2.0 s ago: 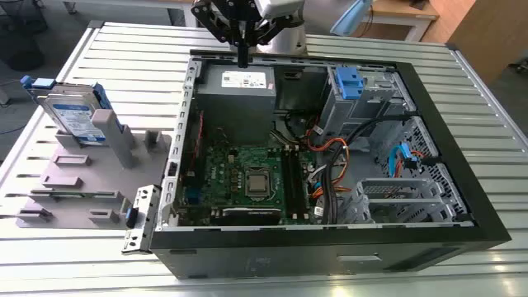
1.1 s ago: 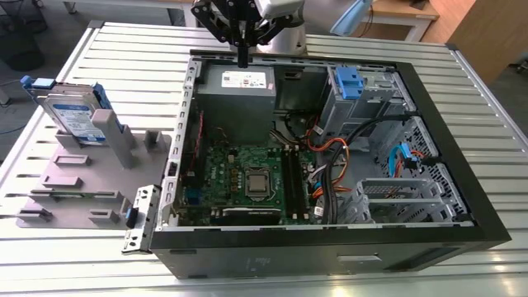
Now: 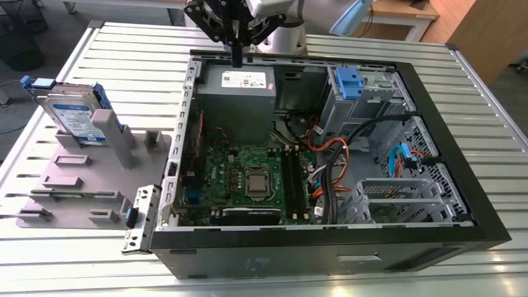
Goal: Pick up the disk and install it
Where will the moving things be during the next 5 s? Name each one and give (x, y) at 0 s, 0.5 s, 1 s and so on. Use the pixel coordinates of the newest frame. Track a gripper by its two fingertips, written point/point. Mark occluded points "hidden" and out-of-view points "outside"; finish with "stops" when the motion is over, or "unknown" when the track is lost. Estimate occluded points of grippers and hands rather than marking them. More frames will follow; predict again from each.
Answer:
robot gripper: (235, 66)/(239, 66) (233, 66)/(238, 66) (232, 66)/(236, 66) (230, 65)/(234, 65) (228, 65)/(233, 65) (227, 65)/(231, 65) (225, 65)/(229, 65) (224, 65)/(228, 65) (222, 65)/(226, 65) stops

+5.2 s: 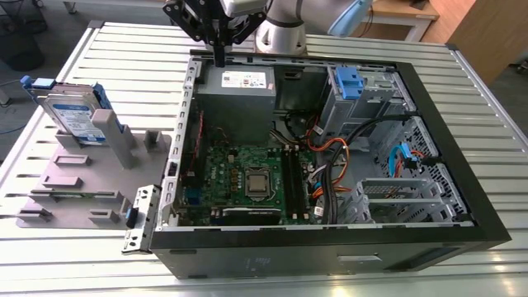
robot gripper: (218, 65)/(222, 65) (216, 65)/(220, 65) (215, 65)/(219, 65) (213, 65)/(217, 65) (211, 65)/(215, 65) (209, 65)/(213, 65) (206, 65)/(210, 65) (202, 64)/(206, 64) (199, 64)/(203, 64) (195, 64)/(199, 64) (192, 64)/(196, 64)

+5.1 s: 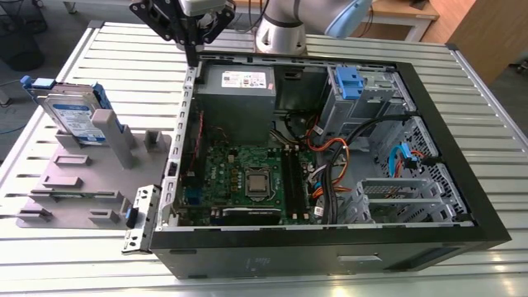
robot gripper: (191, 64)/(196, 64) (188, 64)/(192, 64) (184, 64)/(188, 64) (181, 64)/(185, 64) (177, 64)/(181, 64) (174, 64)/(178, 64) (170, 64)/(174, 64) (166, 64)/(170, 64) (163, 64)/(167, 64) (161, 64)/(165, 64) (158, 64)/(162, 64)

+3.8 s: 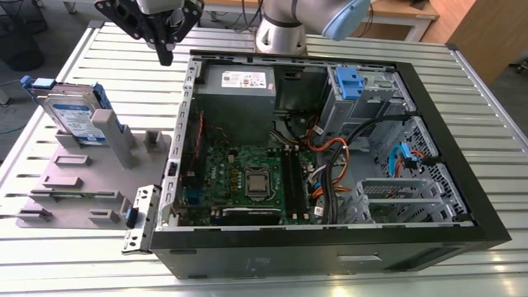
robot gripper: (164, 64)/(168, 64) (162, 64)/(166, 64) (159, 64)/(163, 64) (157, 64)/(161, 64) (154, 64)/(158, 64) (154, 64)/(158, 64) (152, 64)/(156, 64) (151, 64)/(155, 64) stops

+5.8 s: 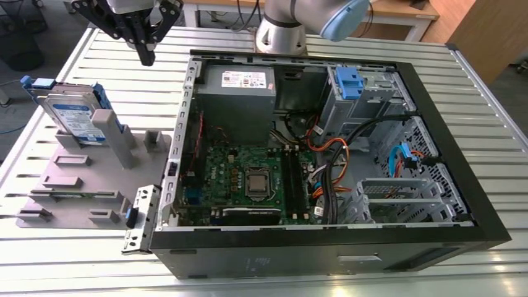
robot gripper: (145, 64)/(149, 64) (145, 64)/(149, 64) (144, 64)/(148, 64) (141, 65)/(145, 65) (138, 65)/(142, 65) (135, 65)/(139, 65) (135, 65)/(139, 65) (135, 65)/(139, 65) (133, 65)/(137, 65) (129, 65)/(133, 65) (125, 65)/(129, 65)

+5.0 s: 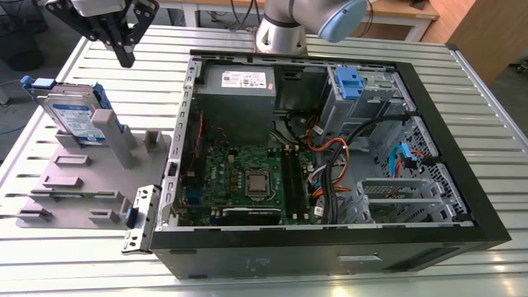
robot gripper: (125, 65)/(129, 65) (120, 65)/(124, 65) (116, 66)/(120, 66) (111, 66)/(116, 66) (109, 66)/(113, 66) (107, 66)/(112, 66) (106, 66)/(111, 66) (106, 66)/(111, 66) (103, 66)/(107, 66) (99, 67)/(103, 67) (94, 68)/(98, 68)

